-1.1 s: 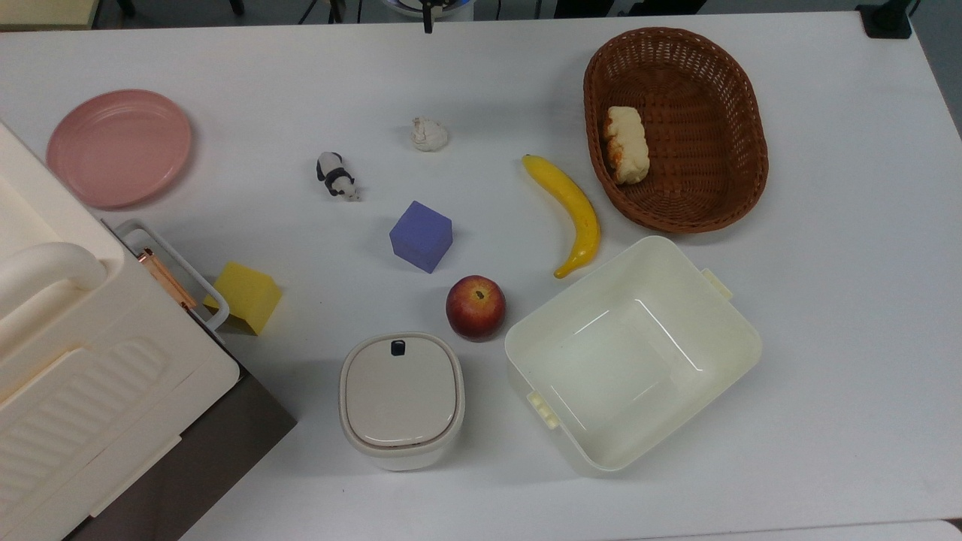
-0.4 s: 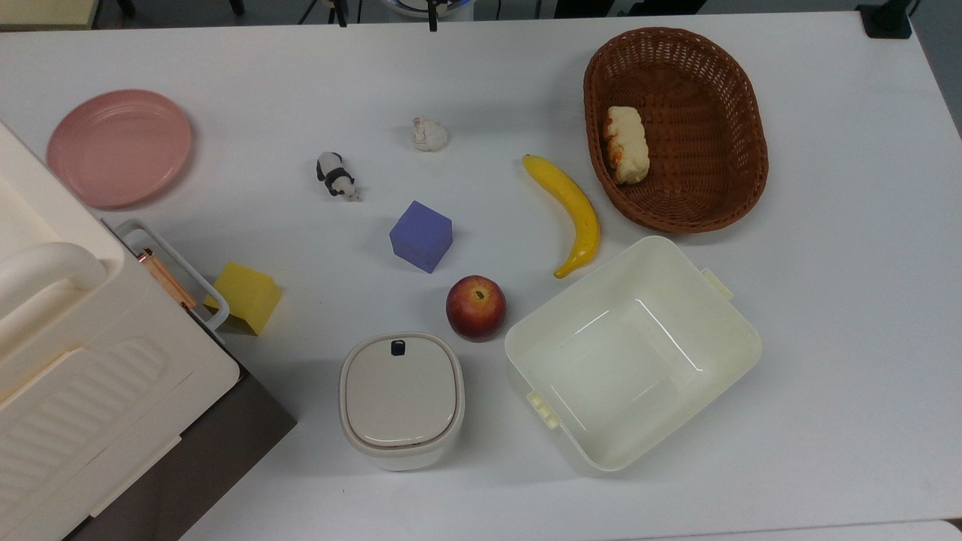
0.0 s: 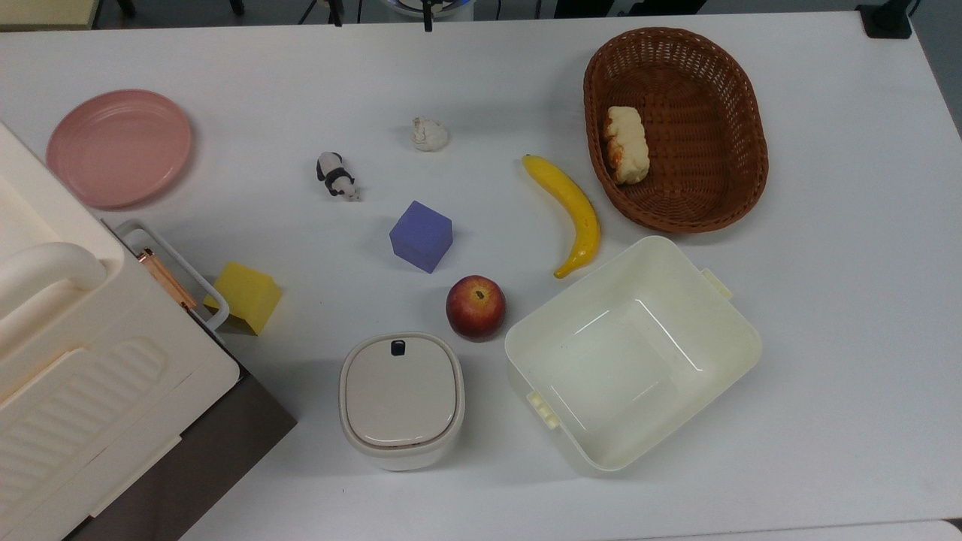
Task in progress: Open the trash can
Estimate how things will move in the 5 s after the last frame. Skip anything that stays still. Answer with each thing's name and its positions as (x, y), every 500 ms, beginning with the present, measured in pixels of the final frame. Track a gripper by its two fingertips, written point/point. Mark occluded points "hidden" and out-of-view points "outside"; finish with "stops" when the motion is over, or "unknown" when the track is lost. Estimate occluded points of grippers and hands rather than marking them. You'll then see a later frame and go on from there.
gripper: (346, 24)/(428, 28) (341, 17)/(421, 20) (353, 33)/(422, 35) (386, 66)/(391, 66) (395, 110)/(396, 110) (360, 224)/(361, 224) (357, 298)/(358, 298) (381, 330)/(382, 330) (384, 340)/(385, 340) (394, 349)/(395, 349) (393, 354)/(394, 354)

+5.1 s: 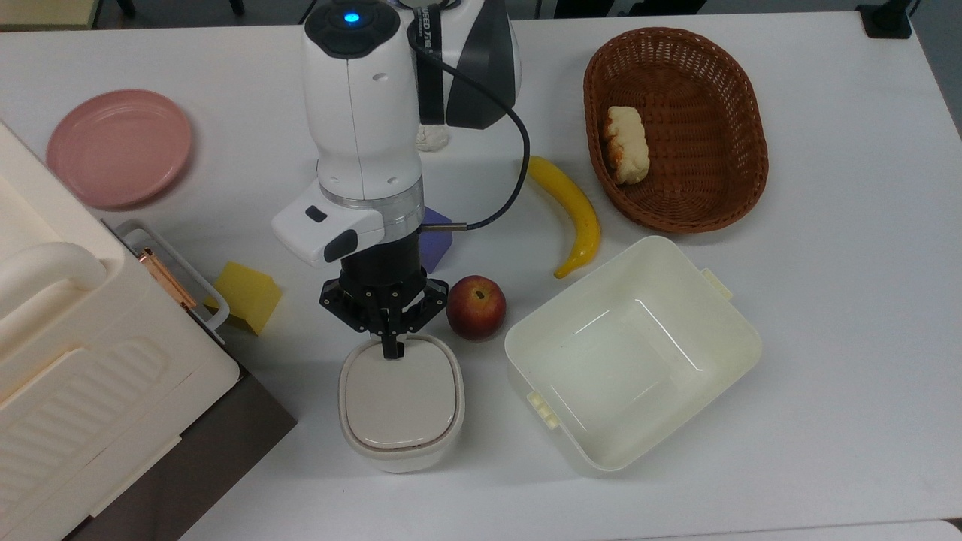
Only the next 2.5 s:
gripper: (393, 354)/(393, 354) (392, 355)/(393, 355) (385, 320)/(386, 320) (395, 193)/(396, 193) (387, 91)/(421, 90) (345, 47)/(429, 51)

